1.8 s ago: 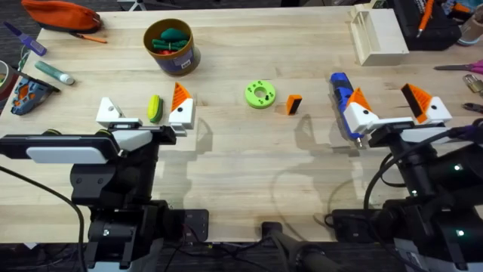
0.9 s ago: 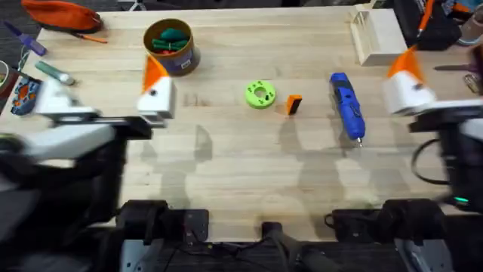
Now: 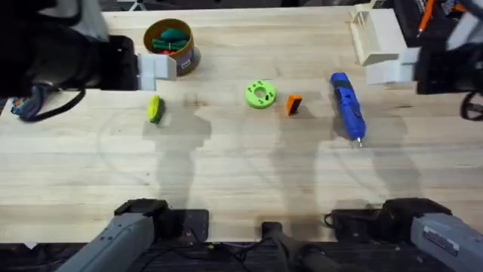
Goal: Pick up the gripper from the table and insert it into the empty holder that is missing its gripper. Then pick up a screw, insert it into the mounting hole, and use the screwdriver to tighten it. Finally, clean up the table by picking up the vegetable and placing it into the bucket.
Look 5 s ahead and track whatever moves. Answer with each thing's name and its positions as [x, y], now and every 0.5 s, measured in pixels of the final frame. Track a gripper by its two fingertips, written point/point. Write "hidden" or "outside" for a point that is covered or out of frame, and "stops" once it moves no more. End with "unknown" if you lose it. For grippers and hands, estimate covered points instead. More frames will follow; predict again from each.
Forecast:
left gripper: [74, 74]/[155, 71] [87, 81]/[158, 85] [104, 92]/[166, 101] [127, 105]/[168, 113] [139, 103]/[158, 110] [137, 94]/[155, 103] [115, 76]/[137, 80] [90, 65]/[141, 64] [95, 62]/[170, 67] [105, 53]/[184, 59] [105, 39]/[188, 41]
right gripper: [386, 79]/[462, 82] [380, 82]/[454, 84] [377, 84]/[450, 86] stops

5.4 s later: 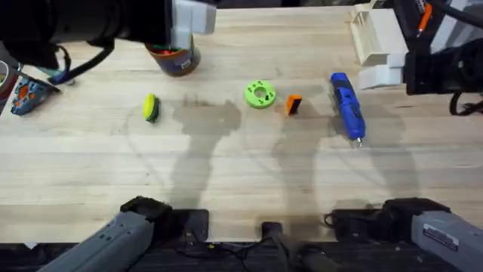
left gripper: [106, 29]/[192, 26] [67, 10]/[163, 1] [74, 27]/[183, 5] [114, 67]/[193, 62] [134, 84]/[205, 86] [139, 79]/[215, 93] [152, 81]/[225, 107] [175, 94]/[237, 132] [199, 106]/[249, 158] [208, 111]/[254, 166] [208, 111]/[254, 165]

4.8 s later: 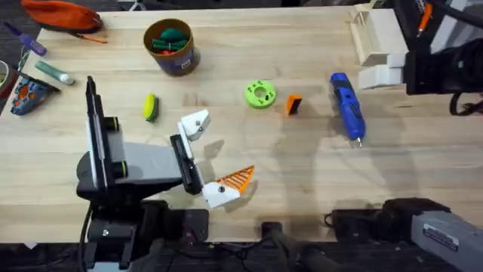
right gripper: [377, 84]/[450, 86] [377, 84]/[450, 86] [377, 84]/[450, 86] [377, 84]/[450, 86] [377, 84]/[450, 86] [352, 97]/[400, 97] [295, 85]/[341, 80] [285, 94]/[330, 88] [282, 103]/[325, 97] [279, 103]/[319, 98] [278, 104]/[312, 100]

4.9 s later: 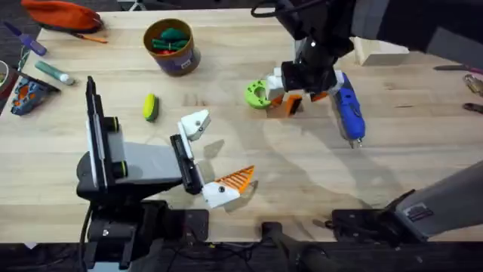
orange gripper finger with black pad: [294, 104] [294, 104] [294, 104] [293, 104] [293, 104] [297, 84] [278, 91] [268, 101] [263, 111] [259, 106] [256, 112]
right gripper: [277, 104]/[312, 100] [283, 103]/[310, 100] [286, 103]/[305, 102] [288, 103]/[303, 103] [290, 103]/[300, 103] [297, 85]/[306, 86] [278, 91]/[282, 99] [273, 101]/[277, 110] [271, 110]/[274, 118] [268, 105]/[272, 113] [265, 109]/[269, 118]

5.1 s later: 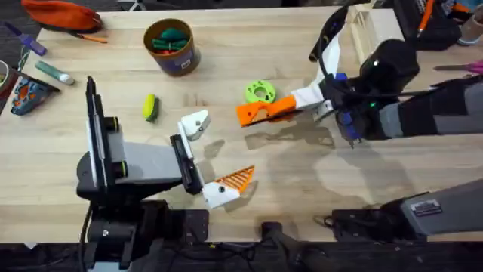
orange gripper finger with black pad: [255, 113] [254, 119] [248, 121] [243, 124] [239, 124] [236, 124] [233, 125] [229, 125] [226, 125] stops
right gripper: [264, 111]/[268, 120] [263, 116]/[267, 125] [257, 119]/[262, 128] [252, 121]/[256, 130] [248, 121]/[253, 130] [245, 120]/[250, 129] [242, 121]/[247, 130] [238, 121]/[243, 130] [235, 121]/[240, 130] stops

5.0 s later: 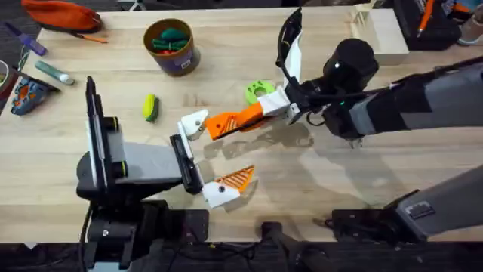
orange gripper finger with black pad: [223, 125] [223, 125] [223, 126] [220, 128] [220, 127] [220, 125] [219, 125] [217, 123] [213, 124] [208, 125] [205, 125]
right gripper: [233, 122]/[238, 131] [233, 122]/[238, 131] [233, 122]/[237, 131] [231, 124]/[235, 133] [231, 123]/[235, 133] [230, 121]/[234, 131] [227, 121]/[232, 131] [226, 120]/[230, 129] [221, 120]/[226, 131] [216, 121]/[221, 131] [213, 121]/[218, 131]

